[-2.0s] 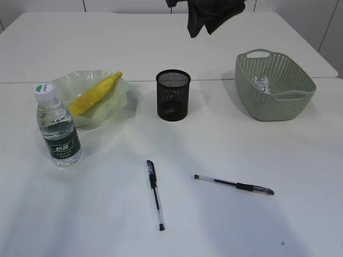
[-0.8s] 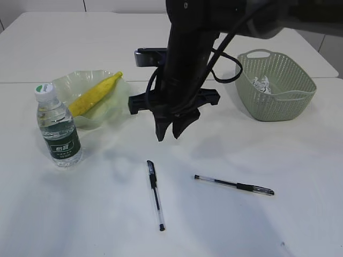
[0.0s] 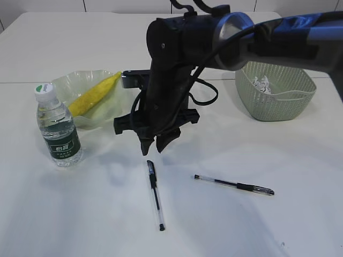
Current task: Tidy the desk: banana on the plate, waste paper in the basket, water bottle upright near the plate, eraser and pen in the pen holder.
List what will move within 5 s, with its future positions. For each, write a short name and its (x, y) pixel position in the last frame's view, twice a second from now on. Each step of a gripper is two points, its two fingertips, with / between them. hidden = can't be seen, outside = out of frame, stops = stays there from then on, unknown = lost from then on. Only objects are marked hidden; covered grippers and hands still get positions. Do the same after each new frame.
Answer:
clear pen with black cap: (155, 195) (155, 195) (155, 195) (155, 195) (155, 195) (157, 195) (160, 194) (159, 186) (156, 161) (152, 136) (149, 105)
robot's right gripper: (145, 150)/(158, 148) (148, 162)/(160, 159) (146, 170)/(158, 167) (147, 176)/(159, 173) (148, 177)/(159, 174) (149, 177)/(159, 174) (152, 176)/(156, 175) (151, 176)/(156, 175) (139, 148)/(143, 147) (144, 120)/(147, 119) (135, 90)/(139, 89)

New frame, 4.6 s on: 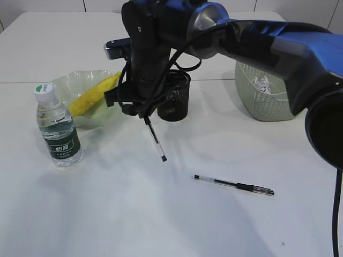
clear pen with black cap: (151, 130) (148, 96) (144, 63) (147, 44) (156, 36) (164, 27) (170, 23) (179, 24) (182, 30) (182, 33) (180, 41)
robot's right gripper: (144, 112)/(147, 111) (132, 78)/(136, 77) (134, 40)/(138, 39) (160, 18)/(163, 17) (163, 7)/(166, 7) (163, 3)/(166, 3) outside outside (178, 9)/(180, 9) (178, 16)/(181, 16) (175, 18)/(177, 17)

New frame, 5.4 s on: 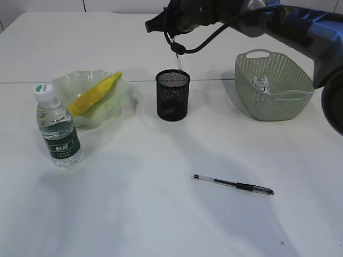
clear pen with black cap: (175, 46) (168, 48) (163, 50) (160, 55) (167, 62) (165, 60) (164, 58) (164, 62) (176, 83) (180, 89) (180, 89)
robot's right gripper: (171, 27)/(173, 26) (165, 33)/(168, 32) (161, 36)/(163, 36) (158, 46)/(160, 45) (163, 47)/(166, 47) (162, 45)/(165, 45) (162, 45)/(165, 44) (164, 49)/(166, 48) (163, 48)/(167, 47) (163, 46)/(168, 45) (169, 19)/(175, 18)

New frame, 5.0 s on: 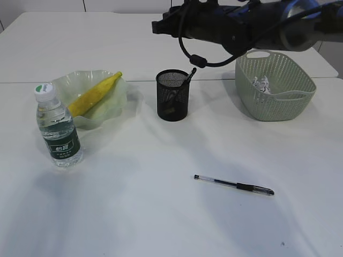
robot's right gripper: (169, 19)/(175, 18) outside outside outside outside (255, 29)/(264, 29) (252, 67)/(260, 67) (257, 80)/(265, 80) (260, 100)/(269, 101) (261, 102)/(269, 104) (272, 123)/(280, 127)

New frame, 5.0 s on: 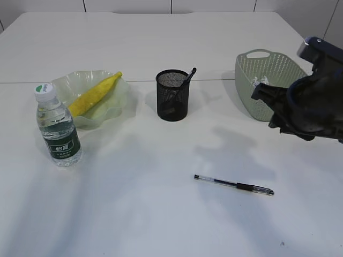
robot's right gripper: (272, 123)/(280, 127) (262, 155)/(270, 162) (254, 179)/(260, 186) (254, 178)/(260, 185) (255, 178)/(261, 186) (248, 175)/(256, 190) (247, 181)/(254, 196) (243, 182)/(248, 197) (243, 184)/(247, 199) (241, 180)/(245, 195) (240, 178)/(244, 193)

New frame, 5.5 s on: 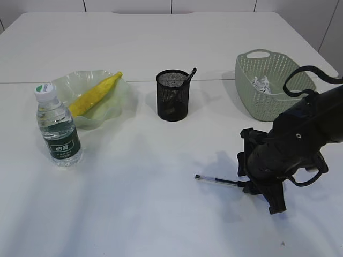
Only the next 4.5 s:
robot's right gripper: (244, 178)/(250, 192) (251, 176)/(259, 190) (251, 177)/(258, 190) (253, 177)/(259, 191) (251, 180)/(256, 194) (254, 173)/(260, 187) (253, 176)/(257, 189) (253, 177)/(257, 191) (253, 175)/(258, 188) (253, 174)/(258, 188)

